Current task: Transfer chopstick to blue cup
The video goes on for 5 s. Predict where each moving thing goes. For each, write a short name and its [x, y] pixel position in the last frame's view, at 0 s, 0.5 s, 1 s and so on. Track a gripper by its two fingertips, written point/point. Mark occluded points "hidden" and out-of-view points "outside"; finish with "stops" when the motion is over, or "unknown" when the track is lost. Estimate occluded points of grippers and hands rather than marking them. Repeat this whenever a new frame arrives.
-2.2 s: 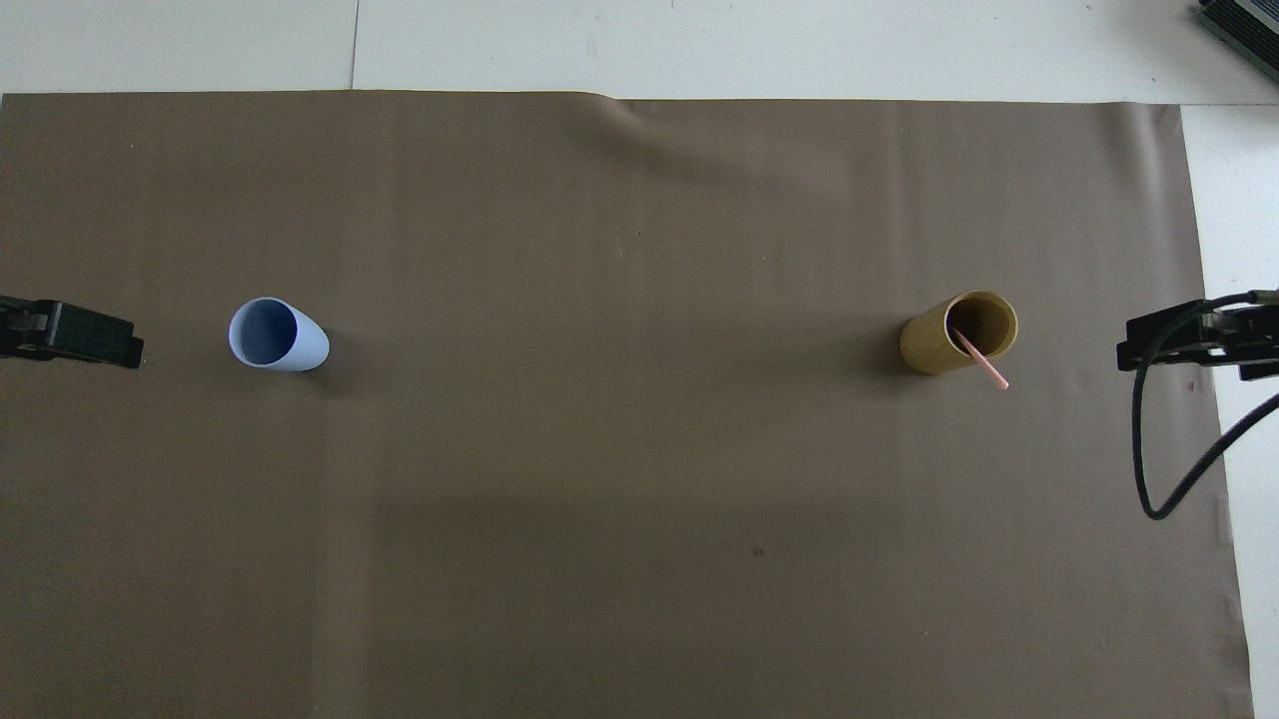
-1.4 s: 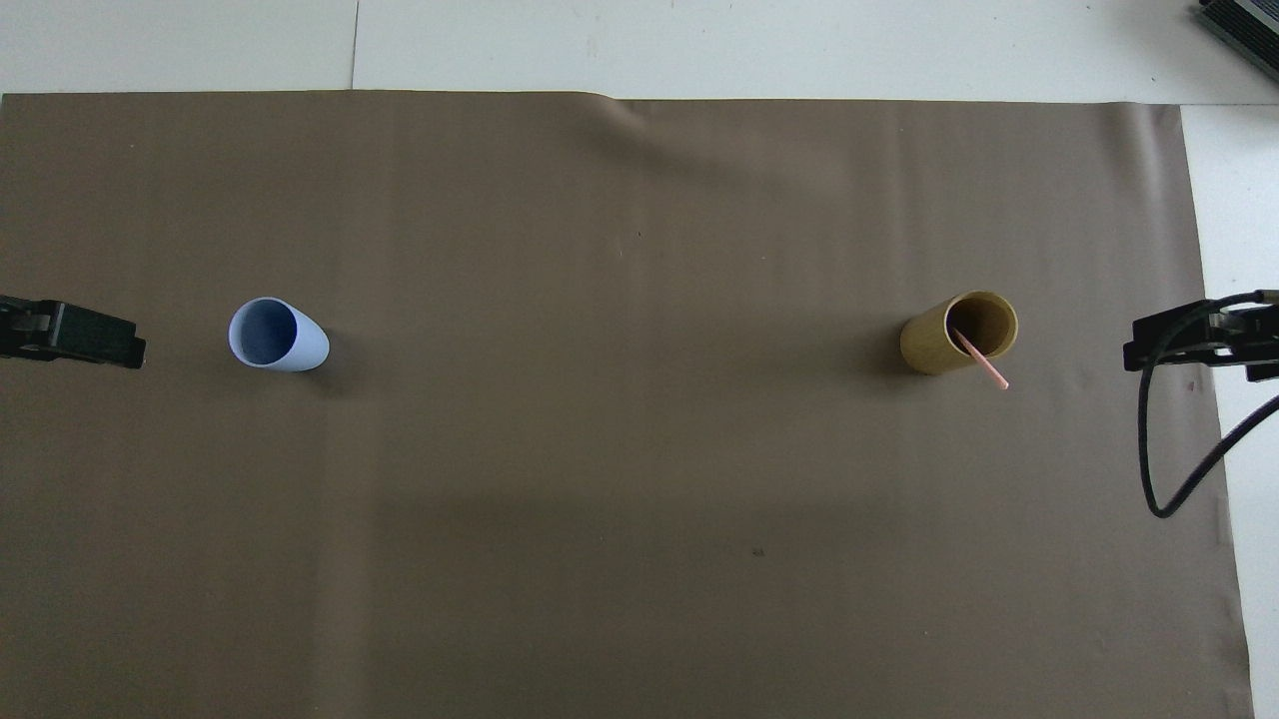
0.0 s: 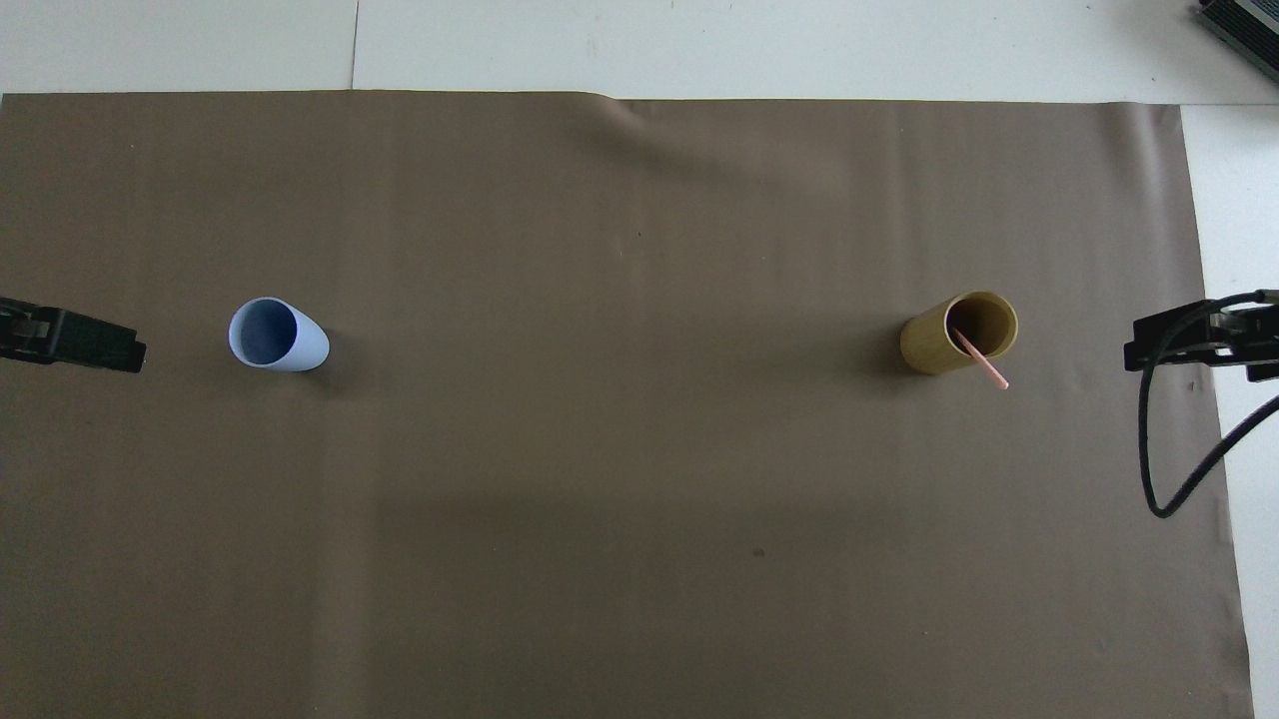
blue cup: [278, 336] [278, 336] [278, 336] [278, 336] [278, 336] [278, 336] [278, 336] [278, 336] [282, 334] [334, 337] [469, 361]
robot's left gripper: [123, 356]/outside [122, 356]/outside [122, 355]/outside [122, 355]/outside [124, 344]/[1, 329] [168, 299]/[68, 294] [241, 298]/[160, 296] [265, 325]/[192, 323] [260, 331]/[229, 331] [281, 333]/[277, 333] [460, 363]/[457, 363]

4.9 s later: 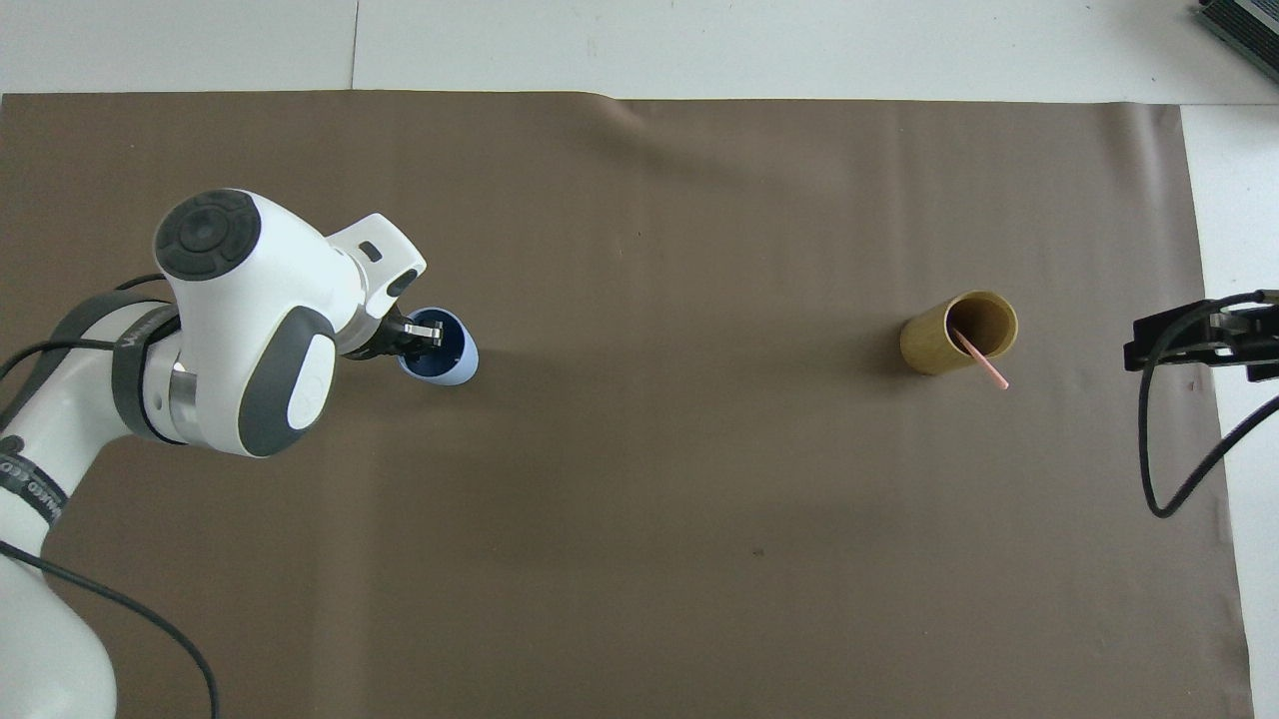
blue cup: [438, 347] [590, 415] [631, 444] stops
robot's left gripper: [424, 352]/[421, 352] [563, 417]/[559, 417] [605, 439]/[595, 439] [607, 390]/[532, 394] [416, 333]/[319, 326] [219, 312]/[103, 303] [167, 312]/[46, 302] [154, 343]/[33, 329] [145, 356]/[22, 342] stops
robot's right gripper: [1250, 367]/[1134, 357] [1250, 367]/[1134, 357] [1250, 367]/[1134, 357] [1250, 367]/[1134, 357] [1250, 367]/[1134, 357] [1250, 367]/[1134, 357] [1250, 367]/[1134, 357] [1250, 367]/[1135, 357] [1248, 363]/[1133, 354] [1155, 353]/[1055, 339] [1057, 367]/[974, 345]

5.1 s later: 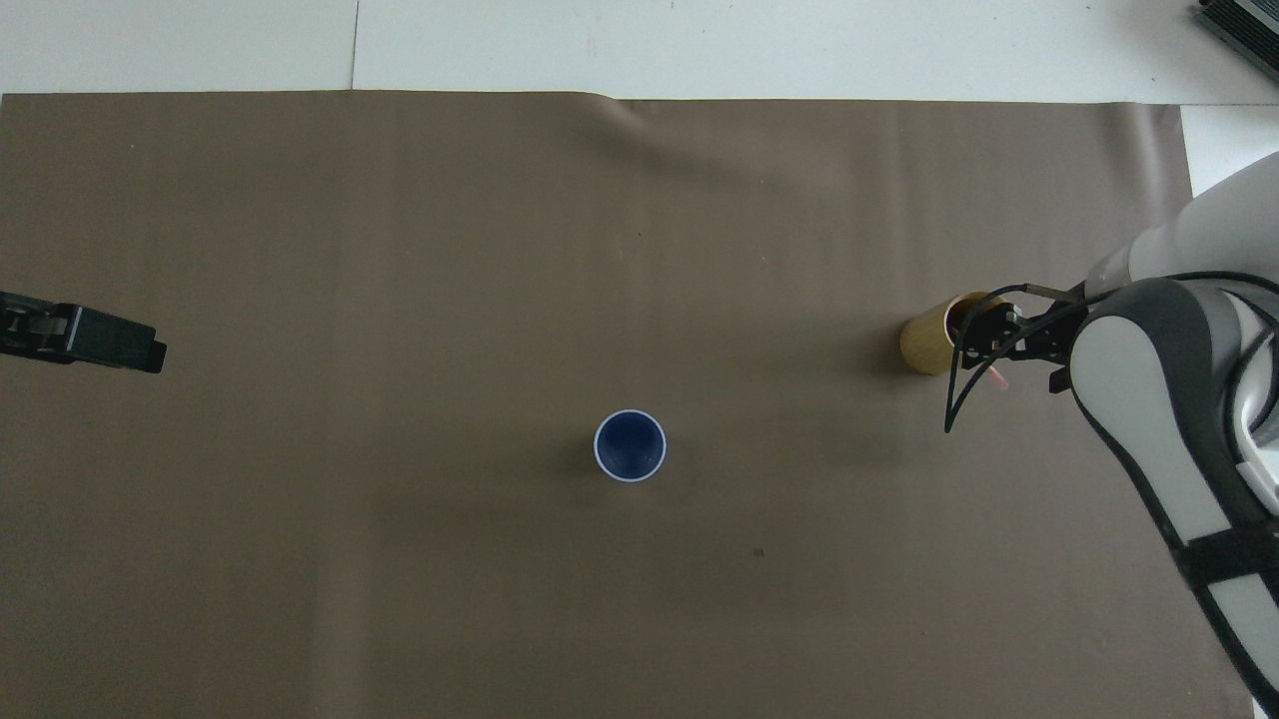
pink chopstick: [975, 354] [975, 354] [975, 353] [975, 347] [982, 344] [1016, 346] [993, 348] [882, 356] [742, 393] hidden hidden
robot's right gripper: [1048, 380]/[967, 358] [1042, 403]/[963, 386] [1013, 403]/[988, 399] [1002, 399]/[997, 398] [1016, 397]/[1012, 397] [1084, 411]/[1080, 411] [1108, 416]/[1103, 415] [884, 447]/[879, 446] [665, 509]/[659, 507] [605, 540]/[600, 539] [625, 539]/[621, 538]

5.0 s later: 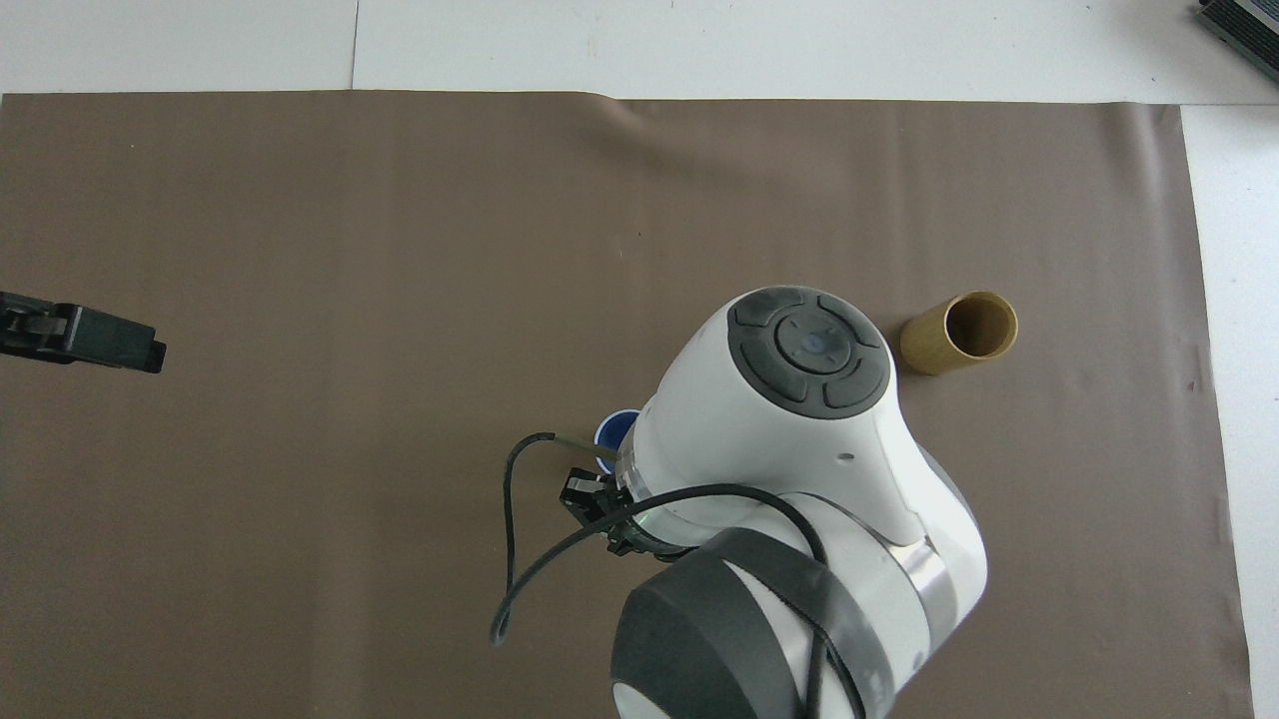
robot's right gripper: [624, 540]/[620, 538] [626, 516]/[622, 514] [619, 517]/[612, 513] [663, 528]/[591, 498] [770, 453]/[672, 439] [929, 342]/[822, 327] [1053, 337]/[938, 312] [1182, 326]/[1057, 302] [1185, 349]/[1068, 326] [1205, 355]/[1088, 329] [1249, 354]/[1133, 331]

